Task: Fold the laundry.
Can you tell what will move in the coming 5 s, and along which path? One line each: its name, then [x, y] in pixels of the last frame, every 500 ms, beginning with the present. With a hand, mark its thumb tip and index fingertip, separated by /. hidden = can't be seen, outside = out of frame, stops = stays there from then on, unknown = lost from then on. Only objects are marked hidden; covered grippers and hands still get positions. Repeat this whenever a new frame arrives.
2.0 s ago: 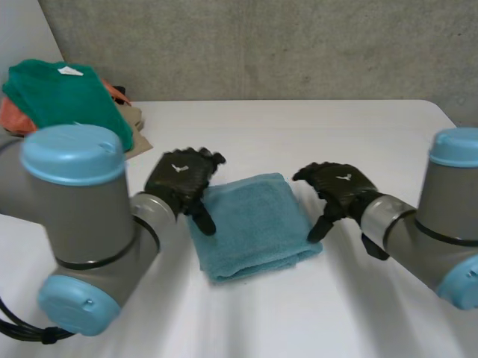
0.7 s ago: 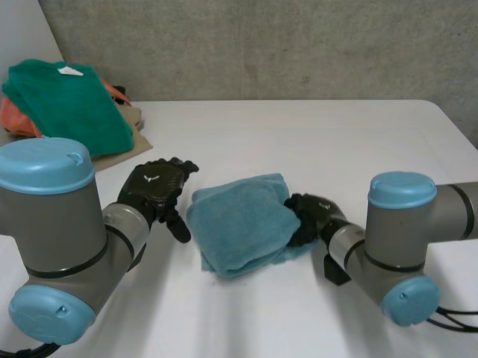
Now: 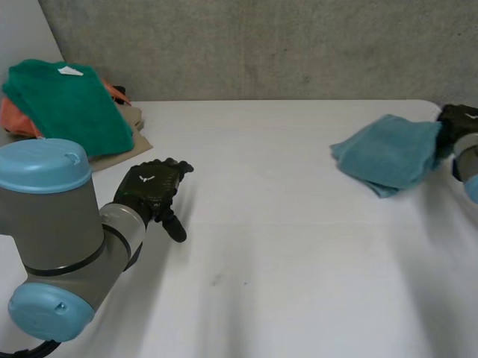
folded blue towel: [390, 155] [416, 163] [416, 163] [416, 163] [416, 163] [416, 163] [416, 163] [415, 163] [414, 163] [413, 163] [410, 157]
left robot hand: [181, 239]/[193, 169] [182, 240]/[193, 172] [173, 221]/[182, 149] [157, 206]/[162, 131] [146, 201]/[150, 125] [144, 202]/[146, 126] [141, 203]/[143, 128] [142, 203]/[143, 129] stops
right robot hand: [435, 157]/[438, 121] [451, 186]/[456, 154] outside [350, 169]/[346, 101] [349, 171]/[343, 105] [347, 176]/[339, 110] [344, 181]/[335, 115] [373, 185]/[362, 124] [403, 188]/[388, 134] [432, 192]/[415, 143] [430, 183]/[412, 133]

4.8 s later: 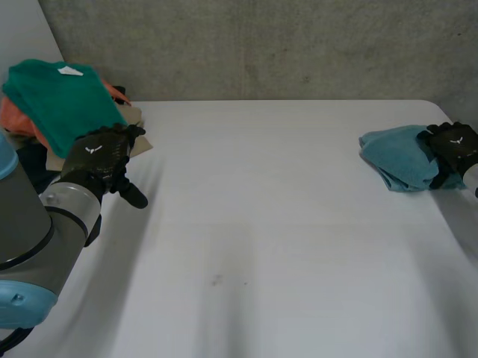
right robot hand: [433, 186]/[417, 136] [425, 177]/[403, 129] [423, 187]/[403, 136] [424, 195]/[405, 146] [424, 203]/[406, 155] [425, 209]/[407, 162] [430, 202]/[413, 162] [440, 175]/[426, 148] [428, 167]/[414, 137] [413, 165]/[402, 143] [412, 155]/[405, 134]
human hand: outside [441, 39]/[401, 43] [467, 61]/[432, 70] outside outside outside outside outside outside outside outside

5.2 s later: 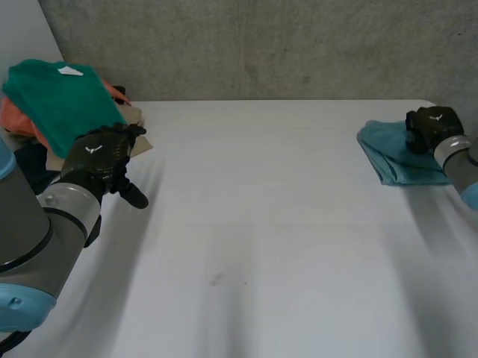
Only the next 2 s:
right robot hand: [413, 150]/[409, 131] [420, 152]/[411, 101] [421, 152]/[411, 112] [421, 153]/[410, 122] [421, 153]/[410, 131]

